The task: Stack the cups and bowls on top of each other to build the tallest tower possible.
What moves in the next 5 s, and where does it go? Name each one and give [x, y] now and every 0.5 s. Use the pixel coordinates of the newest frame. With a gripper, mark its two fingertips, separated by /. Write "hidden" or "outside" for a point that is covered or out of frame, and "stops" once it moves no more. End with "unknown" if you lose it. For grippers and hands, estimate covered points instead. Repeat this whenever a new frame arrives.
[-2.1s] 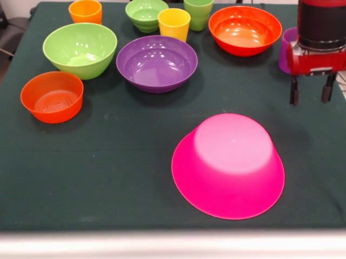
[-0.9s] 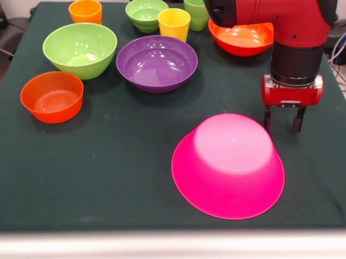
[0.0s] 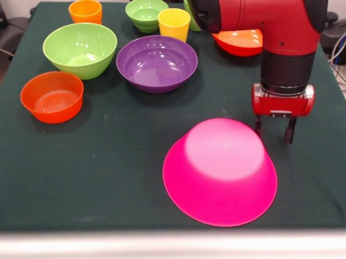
red robot gripper: [258, 142]/[287, 144] [257, 146]/[287, 149] [257, 147]/[287, 149] [262, 144]/[294, 147] [276, 141]/[308, 143] [296, 139]/[329, 141] [302, 148]/[334, 149] [295, 152]/[326, 154] [289, 134]/[322, 137] [284, 104]/[317, 109] [264, 87]/[295, 93]

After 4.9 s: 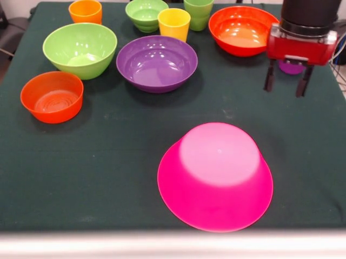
large green bowl: [80, 51] [80, 51] [80, 51] [80, 51] [80, 51] [80, 51] [80, 51] [80, 51] [86, 47] stops
shallow purple bowl: [157, 64] [157, 64] [157, 64] [157, 64] [157, 64] [157, 64] [157, 64] [157, 64] [160, 64] [163, 65] [164, 65]
red robot gripper: [268, 91]/[299, 96] [248, 74]/[276, 80] [229, 58]/[254, 65] [211, 52]/[235, 60] [194, 46]/[218, 55] [158, 38]/[182, 48] [121, 31]/[144, 42] [102, 38]/[123, 49] [115, 47]/[135, 57] [120, 53]/[141, 62] [116, 53]/[137, 62]

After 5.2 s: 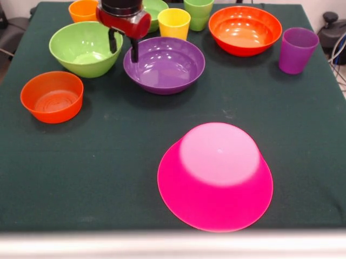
large green bowl: [86, 49] [86, 49] [86, 48] [85, 46] [92, 44] [96, 45] stops
red robot gripper: [114, 52]/[135, 62] [106, 49]/[128, 58] [104, 51]/[127, 60] [108, 60]/[129, 69] [99, 66]/[120, 76] [89, 65]/[110, 76] [81, 59]/[103, 70] [80, 53]/[102, 63] [87, 48]/[109, 59] [92, 48]/[113, 58] [91, 51]/[110, 62]

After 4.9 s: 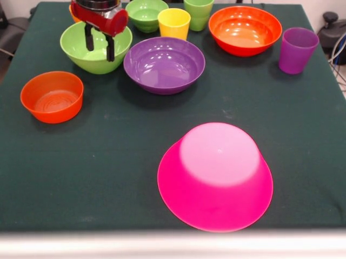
large green bowl: [96, 46] [96, 46] [90, 47] [82, 49] [86, 51] [101, 42] [117, 33] [133, 30] [156, 33] [175, 43] [189, 64]
small orange-red bowl: [52, 97] [52, 97] [51, 100] [49, 105] stops
red robot gripper: [90, 50]/[110, 60] [92, 56]/[111, 66] [97, 61]/[111, 69] [103, 60]/[110, 64] [107, 50]/[114, 55] [125, 33]/[132, 38] [143, 23]/[151, 28] [166, 15]/[176, 21] [199, 16]/[211, 22] [222, 29]/[236, 35] [242, 54]/[256, 60]

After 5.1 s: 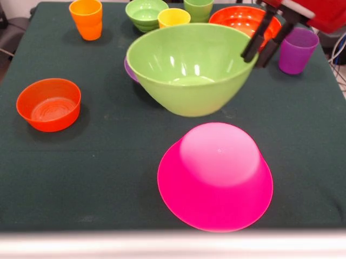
large green bowl: [192, 68] [222, 76] [250, 73] [271, 84] [279, 99] [262, 111] [244, 106] [247, 109] [247, 119] [242, 123] [225, 131]
red robot gripper: [245, 59]/[260, 66] [275, 70]/[290, 76] [304, 68]/[320, 76] [326, 79]/[339, 87] [333, 96]/[345, 103] [313, 111]/[328, 118] [294, 109]/[308, 117] [295, 113]/[308, 121] [291, 124]/[303, 132] [284, 133]/[296, 141] [268, 141]/[279, 149]

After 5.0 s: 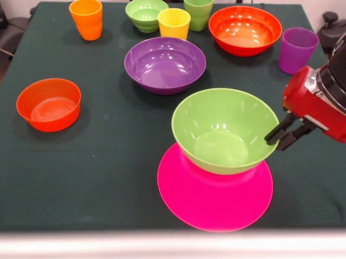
red robot gripper: [268, 141]/[279, 149] [266, 147]/[277, 155] [258, 140]/[290, 160] [263, 140]/[295, 160] [267, 140]/[299, 159] [277, 128]/[311, 149] [306, 92]/[340, 113] [301, 62]/[340, 84] [250, 46]/[287, 67] [205, 42]/[234, 59] [164, 47]/[188, 64]

